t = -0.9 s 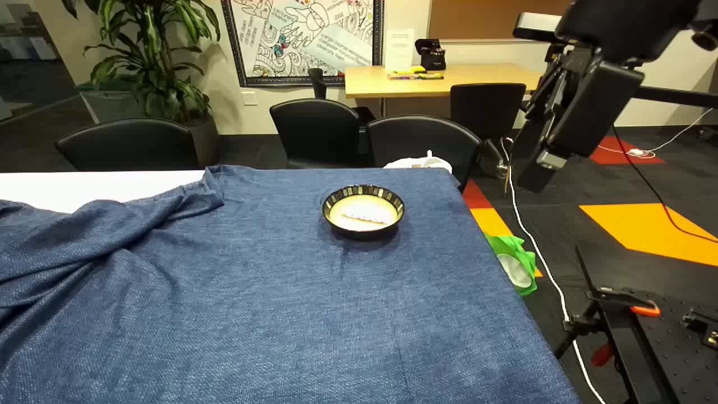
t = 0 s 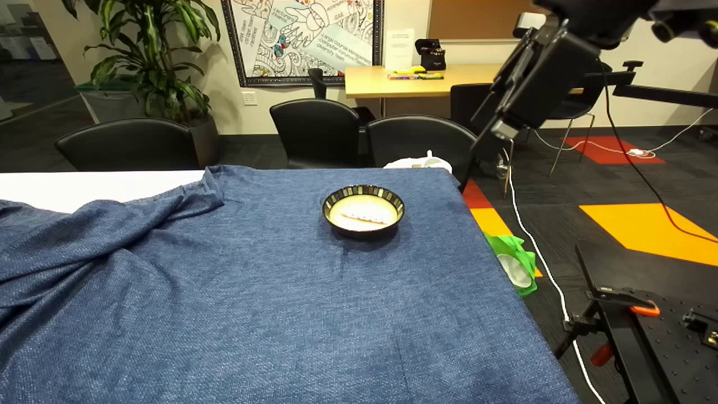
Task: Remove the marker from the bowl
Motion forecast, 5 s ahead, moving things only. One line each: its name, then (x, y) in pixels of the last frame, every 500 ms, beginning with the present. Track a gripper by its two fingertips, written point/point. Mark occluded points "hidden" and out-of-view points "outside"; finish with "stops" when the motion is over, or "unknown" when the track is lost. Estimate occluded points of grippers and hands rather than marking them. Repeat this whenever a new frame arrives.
gripper: (475, 125)/(477, 153) (411, 103)/(395, 127) (384, 94)/(361, 112) (399, 104)/(376, 121) (418, 131)/(400, 149) (419, 136)/(403, 154) (411, 159)/(397, 179) (396, 183)/(382, 204) (384, 188)/(373, 210) (379, 194)/(371, 215) (376, 197)/(368, 218)

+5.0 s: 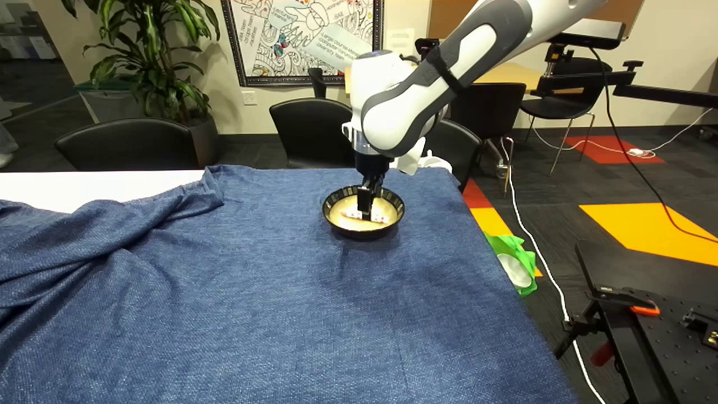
white marker with pink dots: (363, 217) (363, 217) (363, 217) (361, 219) (353, 211) (350, 196) (353, 222) (356, 259) (358, 286) (359, 300) (360, 309)
gripper: (376, 197)/(368, 218) (373, 200)/(365, 222) (366, 208)/(358, 228) (359, 216)/(356, 223) (352, 211)/(350, 215) (344, 191)/(342, 196) (346, 206)/(344, 212) (350, 252)/(350, 261) (349, 287)/(348, 296) (353, 290)/(346, 321) (350, 262)/(334, 306)

